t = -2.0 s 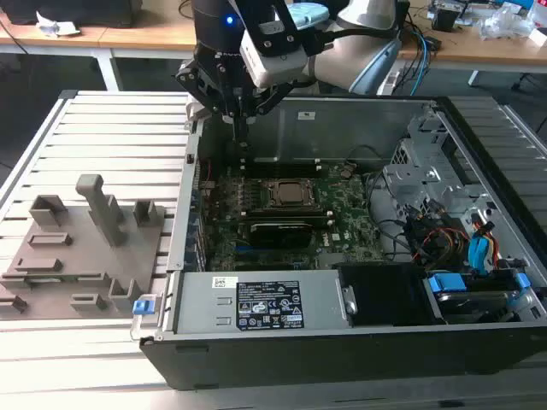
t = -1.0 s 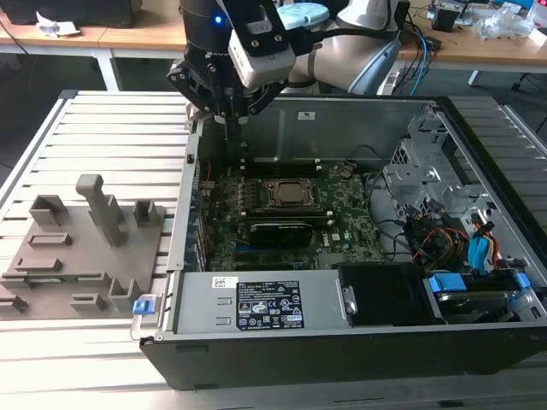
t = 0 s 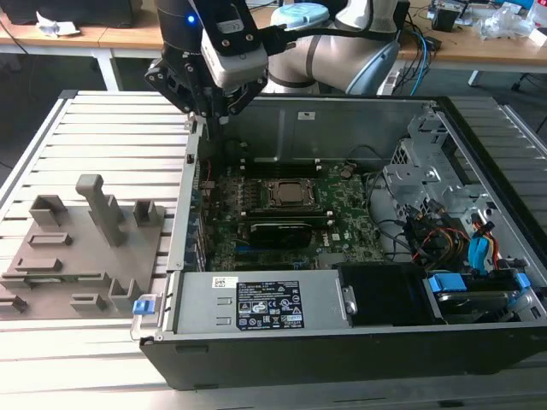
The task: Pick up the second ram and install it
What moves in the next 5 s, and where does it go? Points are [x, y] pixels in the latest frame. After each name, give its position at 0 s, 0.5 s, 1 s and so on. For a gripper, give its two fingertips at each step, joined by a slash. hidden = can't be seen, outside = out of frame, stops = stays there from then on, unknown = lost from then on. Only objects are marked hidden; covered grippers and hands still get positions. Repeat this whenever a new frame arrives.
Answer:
gripper: [214, 148]/[214, 148] [205, 148]/[204, 148] [198, 148]/[198, 148] [186, 148]/[186, 148] [176, 149]/[175, 149] [167, 149]/[167, 149] [158, 149]/[157, 149] [147, 149]/[146, 149] [137, 149]/[137, 149] [130, 149]/[129, 149] [120, 150]/[119, 150]

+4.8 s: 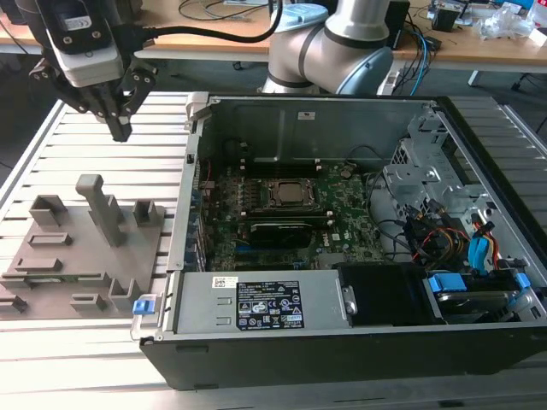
gripper: [124, 150]/[124, 150] [114, 150]/[114, 150] [102, 150]/[101, 150] [87, 150]/[86, 150] [78, 151]/[78, 151] [72, 151]/[72, 151] [66, 151]/[65, 151] [58, 151]/[58, 151] [48, 153]/[48, 153] [35, 163]/[34, 163] [28, 172]/[27, 172]

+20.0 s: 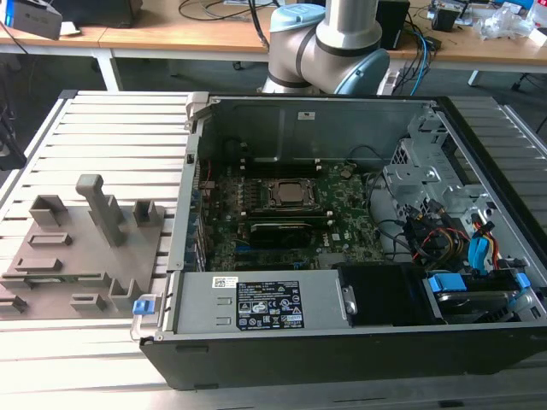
gripper: [23, 180]/[23, 180] [23, 180]/[23, 180] [23, 179]/[23, 180] [23, 179]/[23, 180] [24, 179]/[24, 180] [24, 179]/[24, 180] [27, 173]/[20, 186] [28, 172]/[19, 189] [31, 179]/[23, 196] [34, 183]/[25, 199] [35, 184]/[26, 201]

